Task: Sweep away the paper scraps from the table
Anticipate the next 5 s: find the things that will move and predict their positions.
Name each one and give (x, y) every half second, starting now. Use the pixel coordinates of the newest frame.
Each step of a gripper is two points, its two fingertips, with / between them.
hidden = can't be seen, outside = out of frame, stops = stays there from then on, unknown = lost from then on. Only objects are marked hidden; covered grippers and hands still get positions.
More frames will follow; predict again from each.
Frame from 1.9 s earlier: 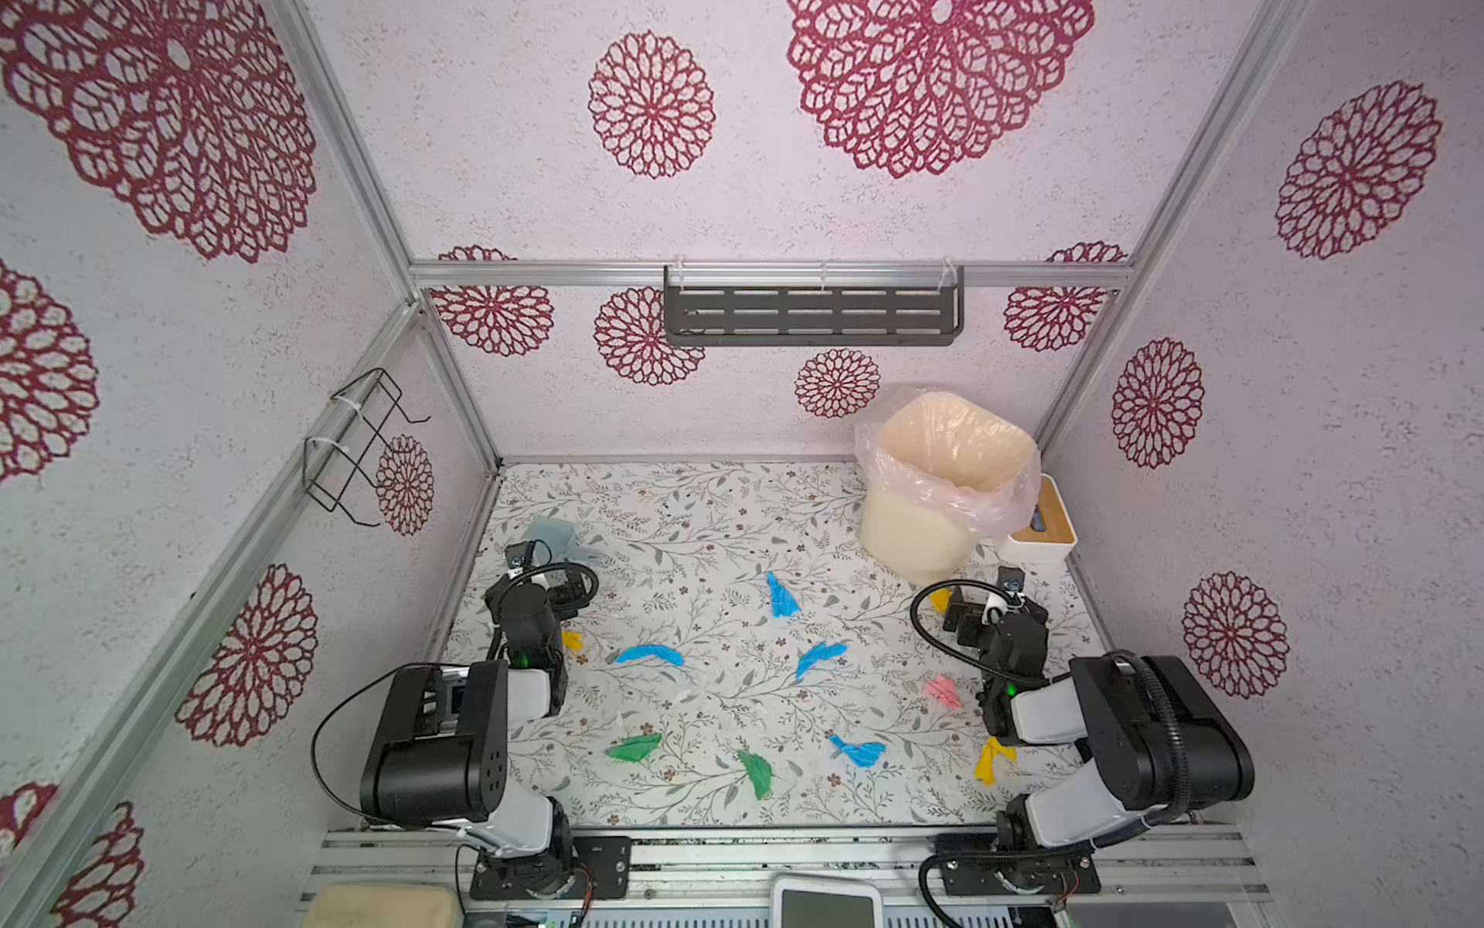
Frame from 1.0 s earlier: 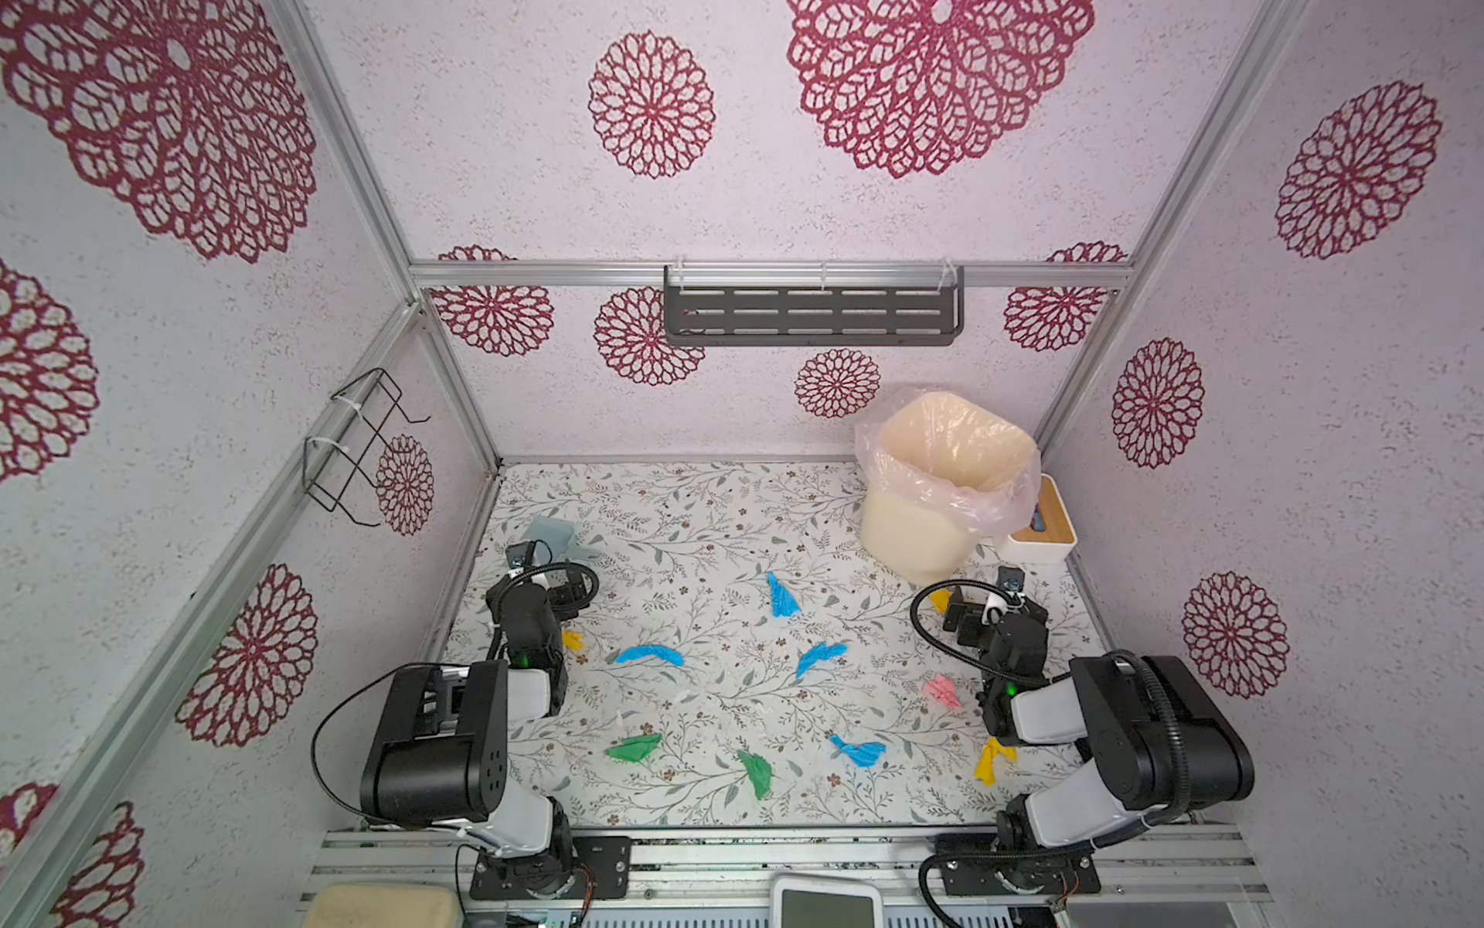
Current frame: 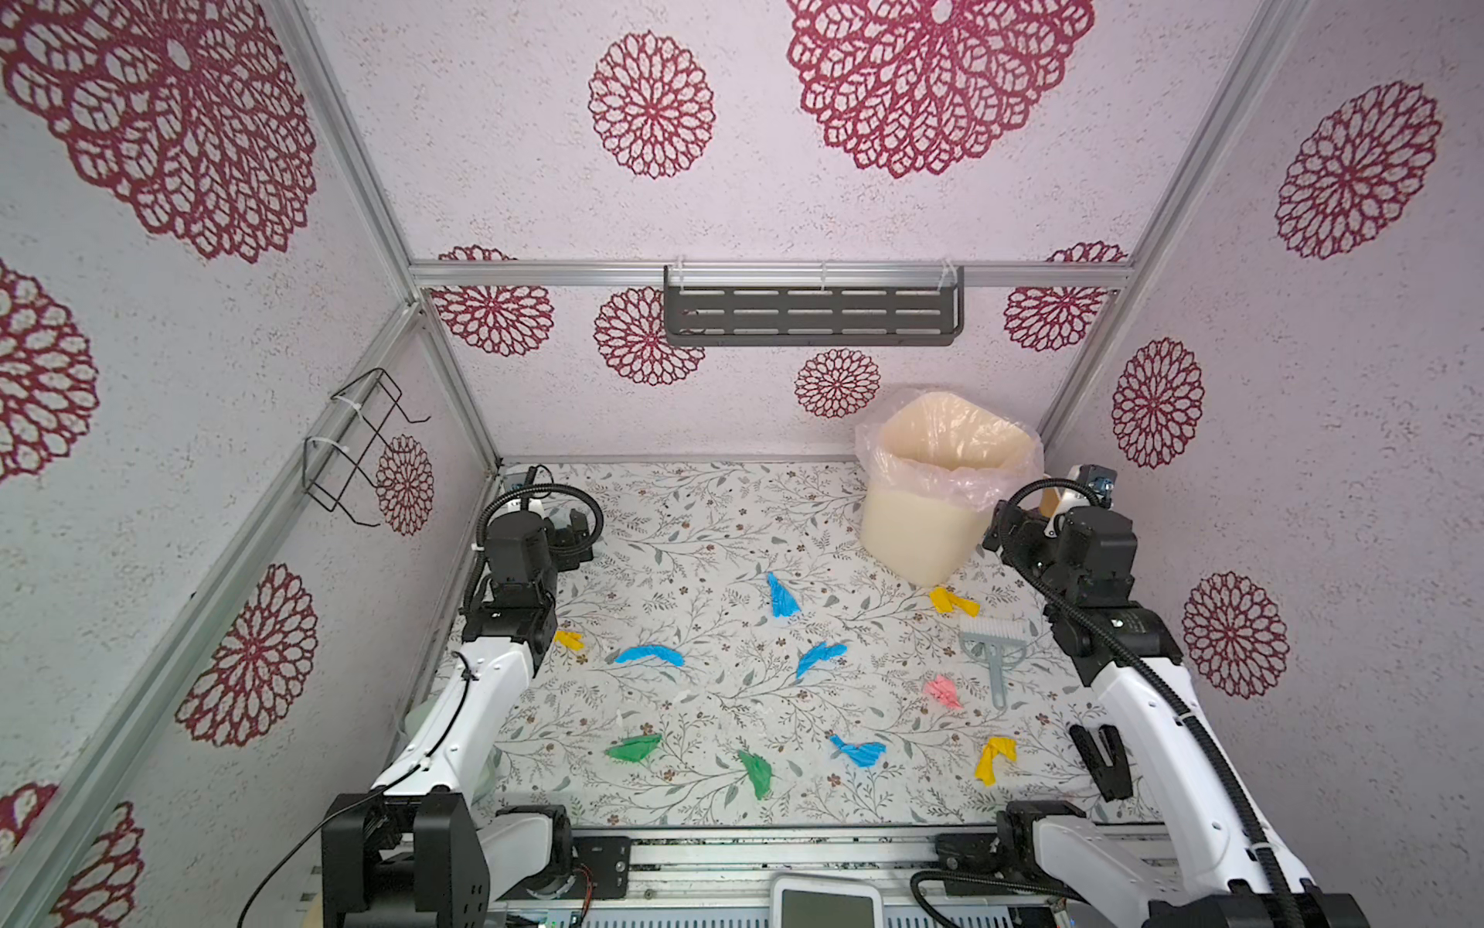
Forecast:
cream bin with plastic liner: (941, 483) (941, 483) (941, 483) (941, 483) (939, 483) (908, 478) (843, 478) (780, 487) (727, 499) (707, 503) (707, 503)
robot's right gripper: (1001, 506)/(1069, 528) (1013, 474)/(1079, 503) (1014, 453)/(1057, 482) (1001, 461)/(1035, 484) (990, 468)/(1022, 484) (949, 469)/(978, 480) (881, 462)/(908, 467) (822, 462)/(848, 463) (760, 462)/(784, 461) (736, 461)/(764, 460) (750, 437)/(792, 436)

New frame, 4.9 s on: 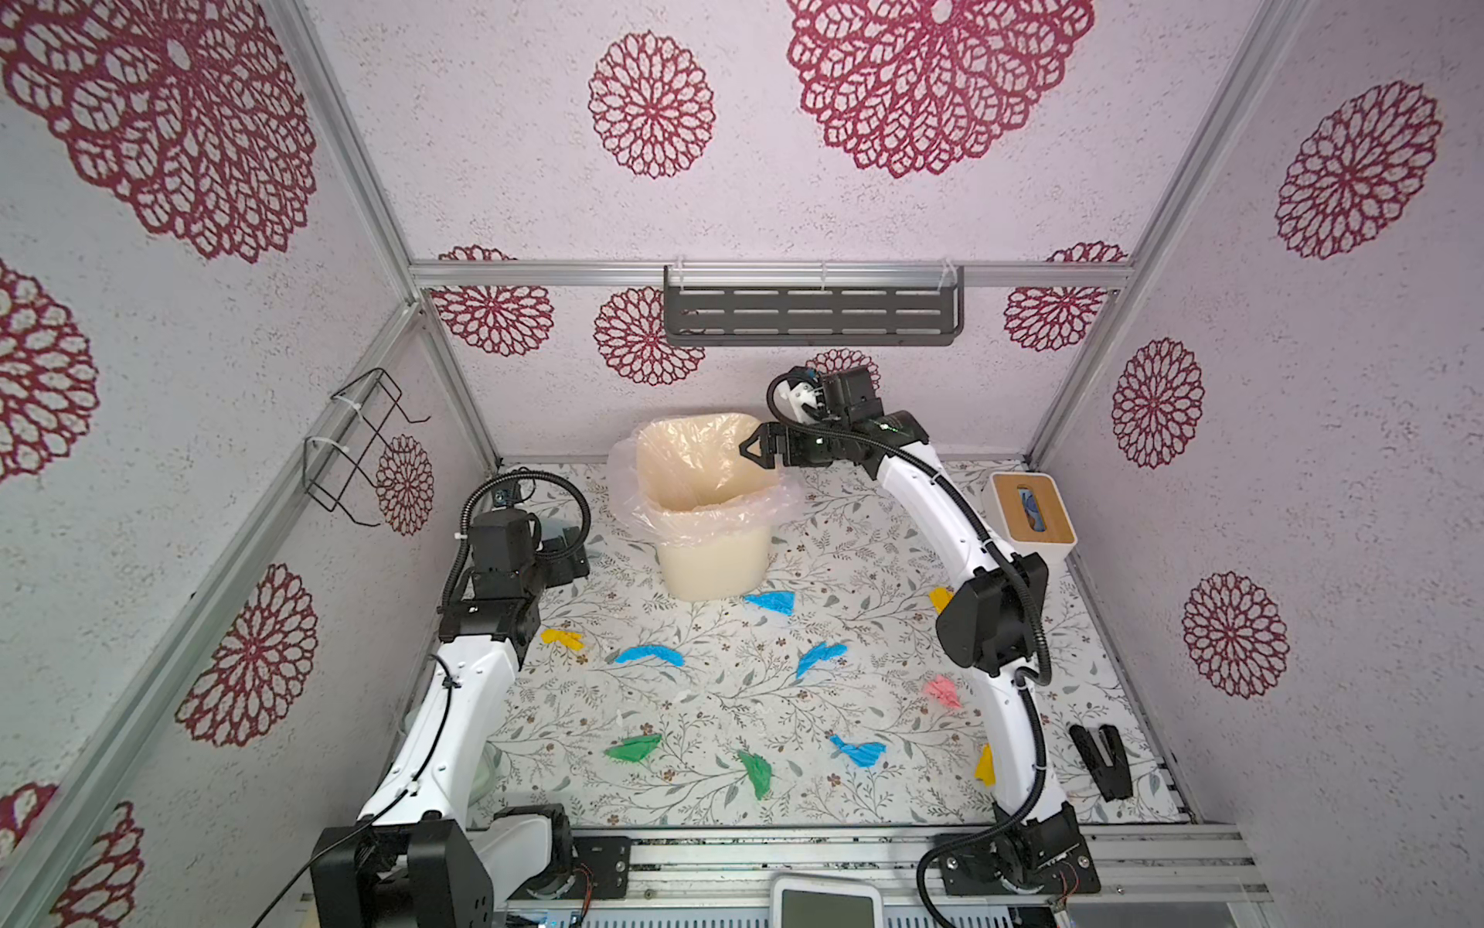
light blue hand brush: hidden hidden (995, 654) (995, 654) (995, 654) (995, 654) (995, 654) (1001, 650) (1002, 650) (1003, 602) (1004, 543)
robot's left gripper: (510, 550)/(570, 536) (507, 555)/(567, 539) (512, 576)/(570, 556) (517, 598)/(575, 577) (520, 611)/(578, 591) (522, 612)/(578, 592) (522, 613)/(578, 592) (521, 613)/(578, 593) (520, 613)/(577, 593) (523, 614)/(580, 592) (548, 535)/(611, 522)
robot's right gripper: (744, 447)/(784, 447) (773, 419)/(819, 419) (894, 469)/(946, 480) (970, 613)/(1030, 640) (984, 662)/(1031, 685) (983, 674)/(1017, 694) (984, 682)/(1008, 696) (988, 678)/(1003, 687) (990, 677)/(1001, 683) (995, 679)/(1005, 685) (1007, 615)/(1018, 620)

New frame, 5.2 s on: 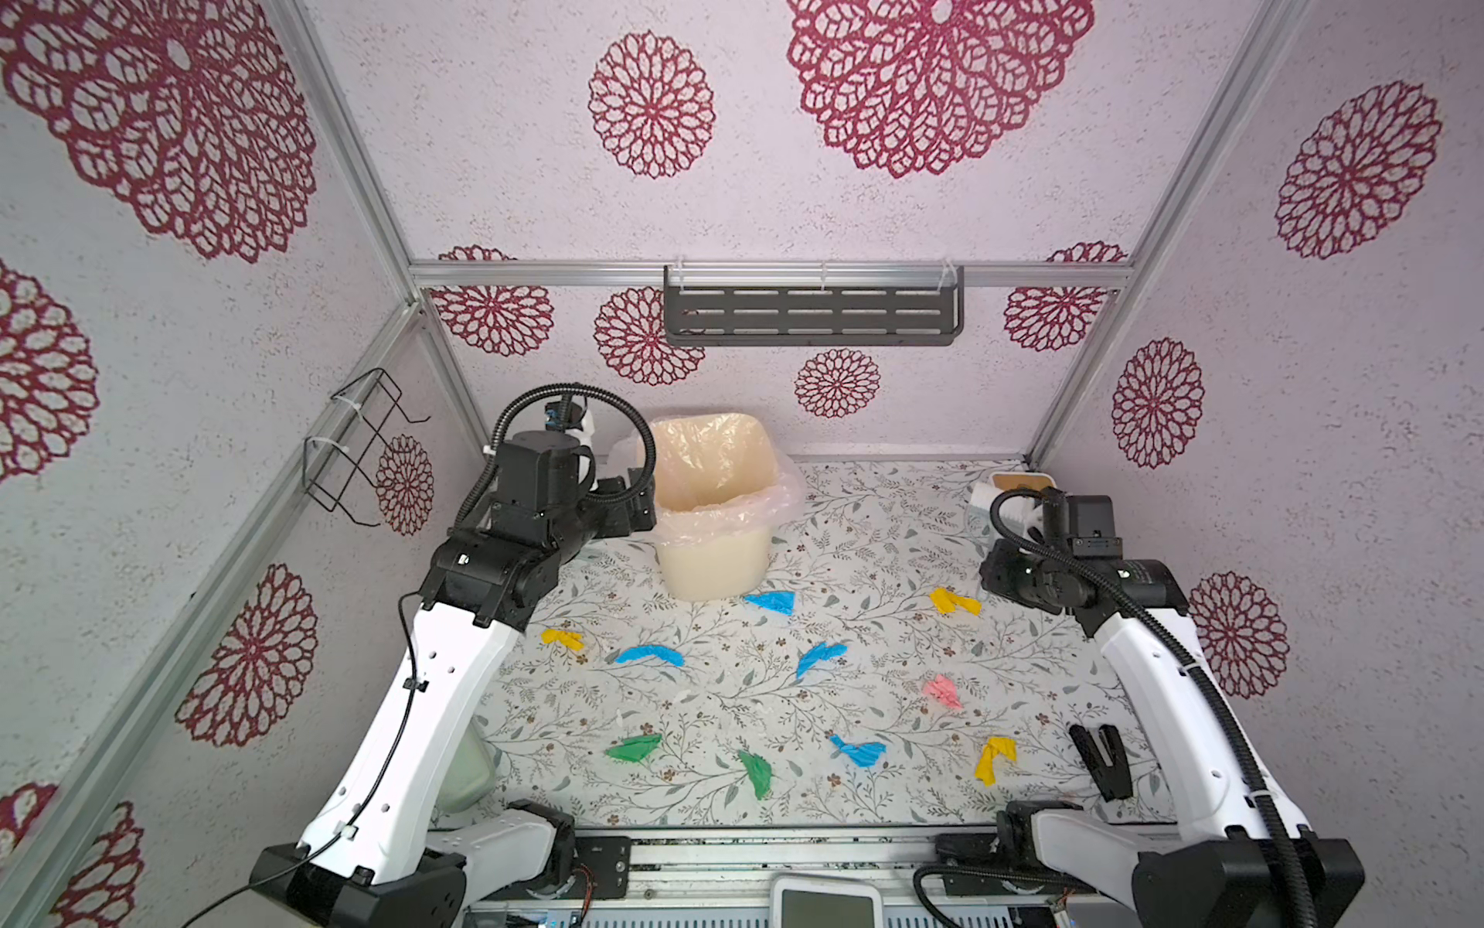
light blue hand brush: (1004, 520) (925, 486) (846, 452) (823, 452) (819, 452) (812, 431) (815, 391) (826, 378) (832, 378) stops
robot's left gripper: (582, 490)/(648, 482) (715, 452)/(768, 445) (773, 446)/(811, 435) (798, 455)/(821, 447) (814, 445)/(816, 444) (800, 433)/(802, 432) (799, 387)/(799, 385) (810, 383)/(811, 382) (817, 386)/(818, 385) stops
robot's right gripper: (987, 571)/(998, 576) (906, 515)/(917, 516) (845, 504)/(856, 504) (822, 506)/(833, 505) (820, 504)/(831, 504) (838, 494)/(891, 496) (866, 458)/(876, 469) (874, 445)/(872, 454) (882, 446)/(880, 450) stops

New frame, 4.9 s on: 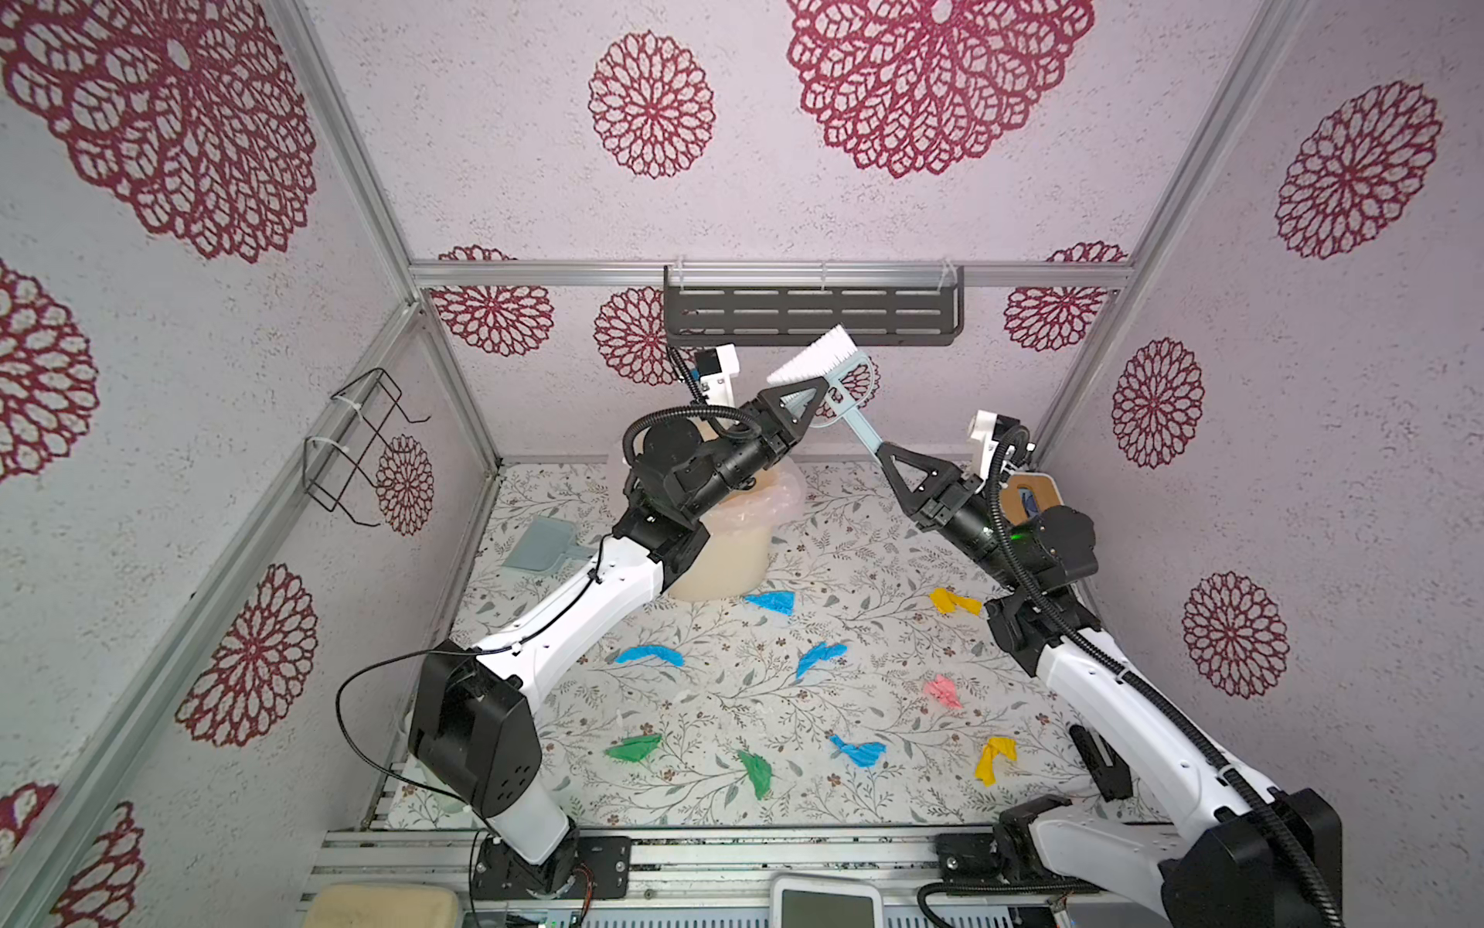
light blue hand brush: (832, 378) (877, 373) (920, 387) (941, 408) (951, 412) (958, 415) stops
robot's left gripper: (816, 391)/(822, 381) (781, 414)/(809, 391) (577, 471)/(621, 436) (524, 559)/(562, 516) (551, 557)/(579, 519) (572, 568)/(601, 536) (572, 575)/(600, 545) (568, 594)/(596, 566) (535, 633)/(566, 603) (532, 610)/(567, 586) (542, 599)/(568, 581)
robot's right gripper: (883, 446)/(883, 448) (915, 438)/(915, 440) (974, 443)/(975, 445) (987, 461)/(988, 463) (997, 468)/(998, 470) (1005, 469)/(1006, 471) stops

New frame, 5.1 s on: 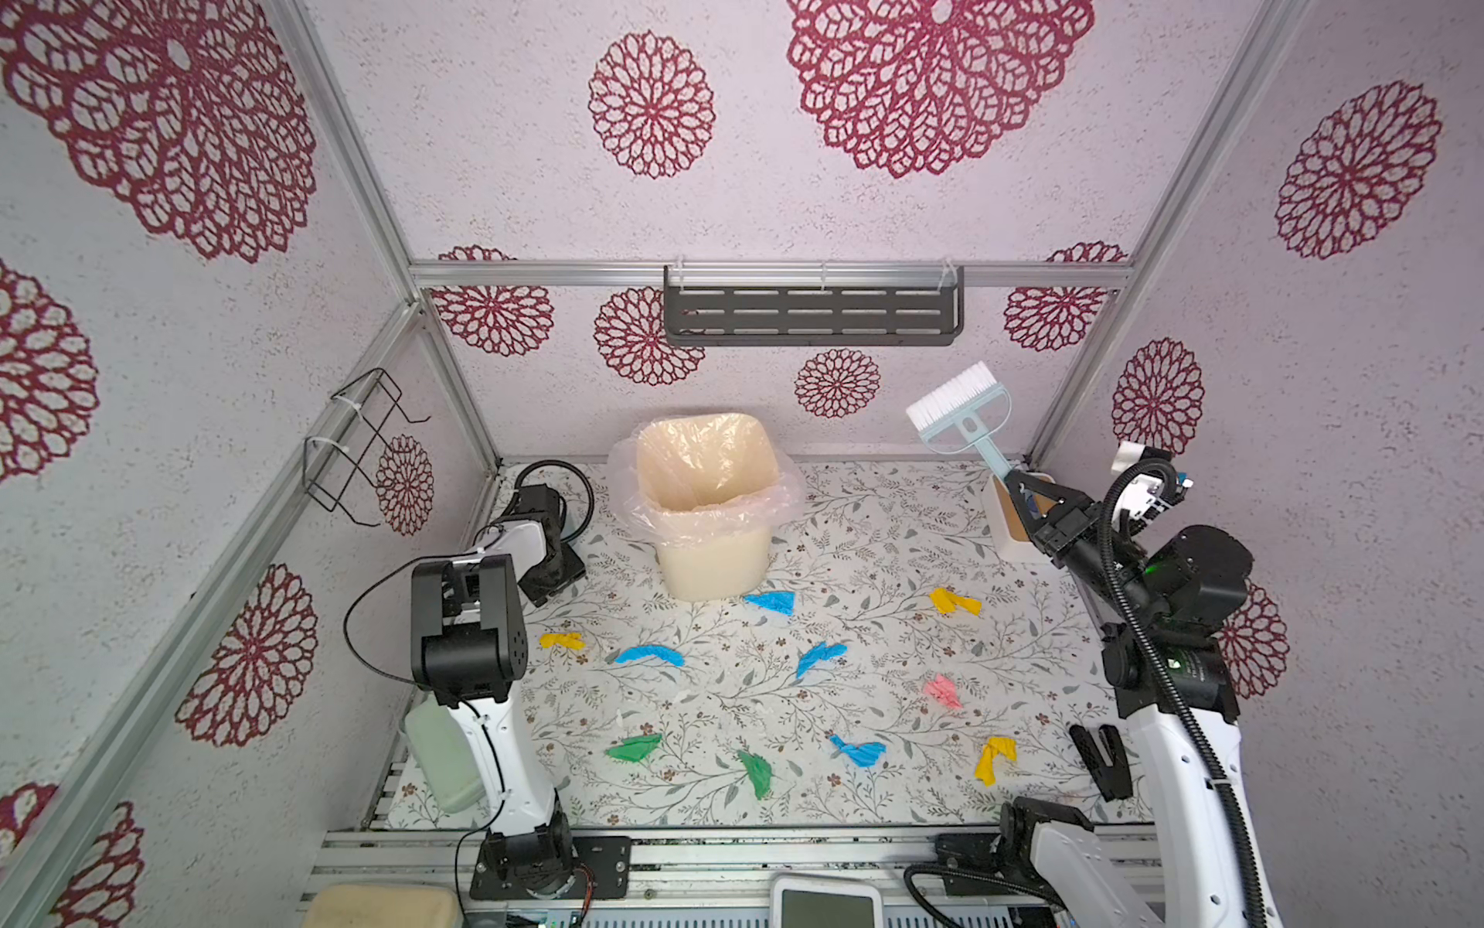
light blue hand brush: (965, 413) (967, 415) (970, 417) (972, 419) (973, 421) (974, 422) (972, 424) (968, 448) (974, 498) (975, 561) (969, 622)
light blue dustpan: hidden hidden hidden hidden hidden hidden hidden (511, 469) (611, 403) (733, 526) (828, 638)
robot's left gripper: (544, 597)/(568, 580) (550, 588)/(568, 576) (552, 587)/(568, 577) (553, 586)/(566, 578) (552, 586)/(564, 580) (554, 585)/(562, 581) (549, 579)/(557, 575) (525, 528)/(534, 523) (590, 446)/(602, 446) (725, 534)/(735, 540) (766, 683)/(774, 691)
robot's right gripper: (1012, 474)/(1013, 476) (1015, 475)/(1015, 477) (1017, 478)/(1017, 480) (1017, 482)/(1018, 484) (1019, 482)/(1020, 484) (1020, 481)/(1021, 483) (1021, 480)/(1021, 482) (1012, 497)/(1013, 499) (1022, 534)/(1026, 536) (1029, 594)/(1034, 596) (1014, 639)/(1018, 641)

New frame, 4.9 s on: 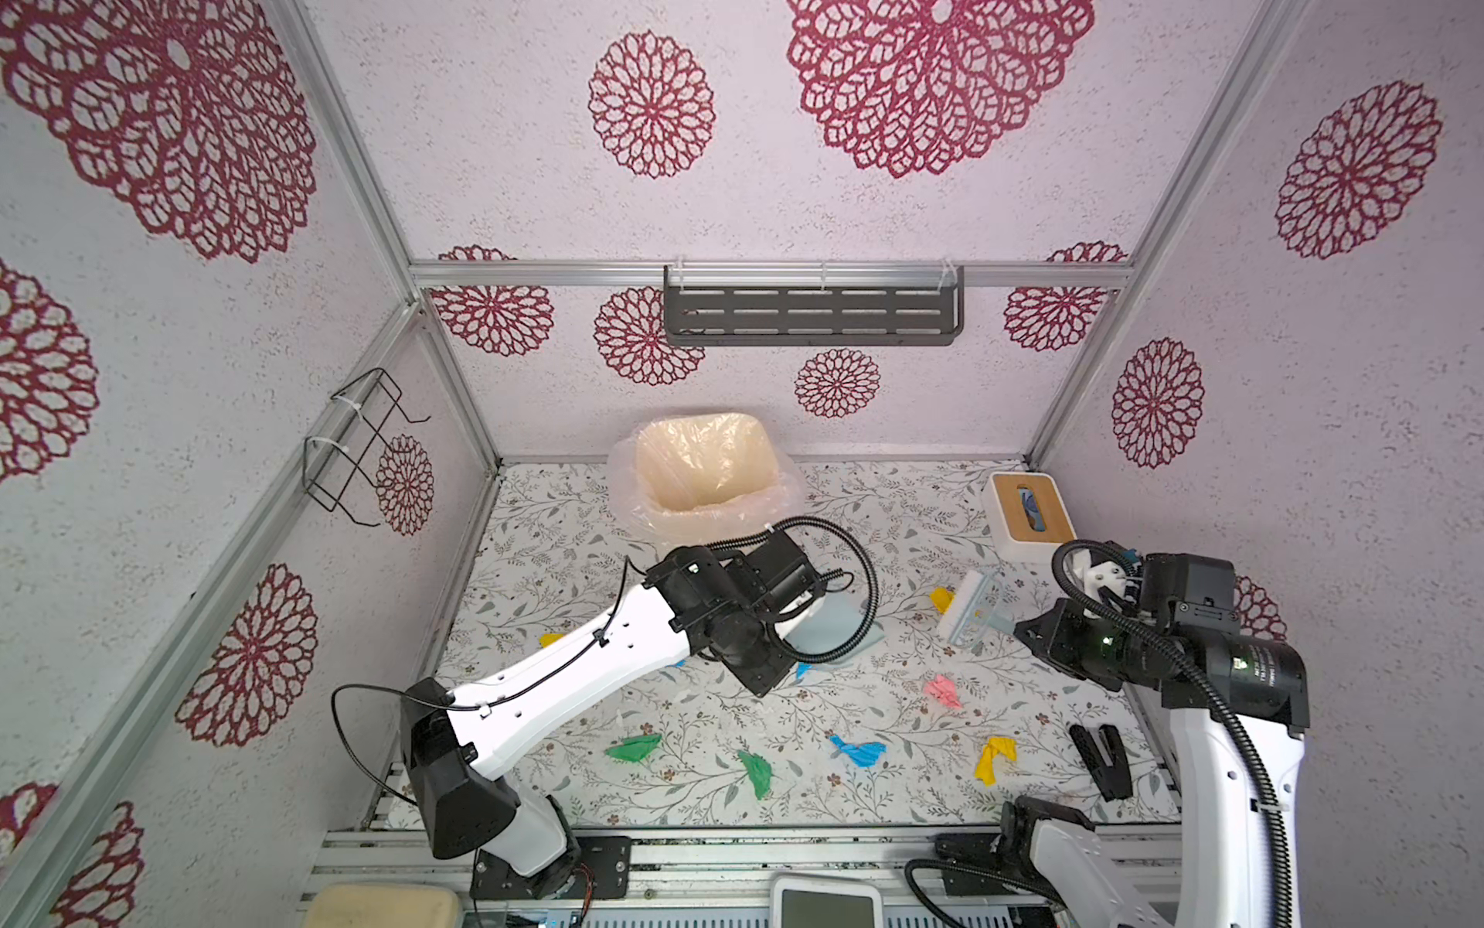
light blue hand brush: (976, 612) (941, 662) (921, 695) (919, 703) (917, 705) (916, 707) (916, 712) (909, 712) (867, 722) (856, 726) (892, 673)
light blue dustpan: (830, 624) (821, 694) (817, 744) (820, 763) (820, 774) (819, 780) (820, 777) (823, 773) (828, 770) (828, 768) (829, 748)
blue crumpled paper scrap: (858, 749) (858, 749) (858, 749) (858, 749) (858, 749) (858, 749) (858, 749) (858, 749) (839, 754) (812, 766) (823, 737)
robot's left gripper: (765, 664)/(774, 672) (756, 737)/(763, 747) (740, 766)/(747, 776) (745, 785)/(752, 795) (746, 800)/(754, 810) (746, 802)/(753, 813) (748, 801)/(755, 811) (751, 791)/(757, 801) (752, 789)/(758, 800) (757, 789)/(763, 799) (756, 775)/(762, 785)
robot's right gripper: (1019, 630)/(1024, 633) (970, 676)/(975, 678) (949, 692)/(955, 693) (943, 695)/(948, 695) (935, 695)/(940, 695) (930, 698)/(936, 697) (929, 704)/(934, 703) (920, 708)/(925, 706) (886, 711)/(891, 710) (860, 711)/(864, 710) (916, 679)/(922, 679)

